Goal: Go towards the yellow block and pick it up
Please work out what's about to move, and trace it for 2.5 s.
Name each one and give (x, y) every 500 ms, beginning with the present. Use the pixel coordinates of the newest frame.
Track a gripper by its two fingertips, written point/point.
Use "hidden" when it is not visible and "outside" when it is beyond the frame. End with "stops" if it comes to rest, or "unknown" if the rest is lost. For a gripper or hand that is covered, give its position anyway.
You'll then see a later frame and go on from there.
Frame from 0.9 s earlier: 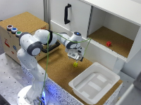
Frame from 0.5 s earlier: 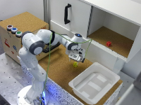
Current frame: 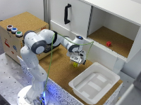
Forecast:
yellow block: (75, 65) (75, 65) (76, 63) (77, 57) (75, 51) (75, 54)
gripper: (79, 63)/(72, 60) (79, 63)/(74, 61) (79, 62)/(76, 61) (79, 55)/(77, 54) (79, 50)/(76, 49) (77, 53)/(75, 52)

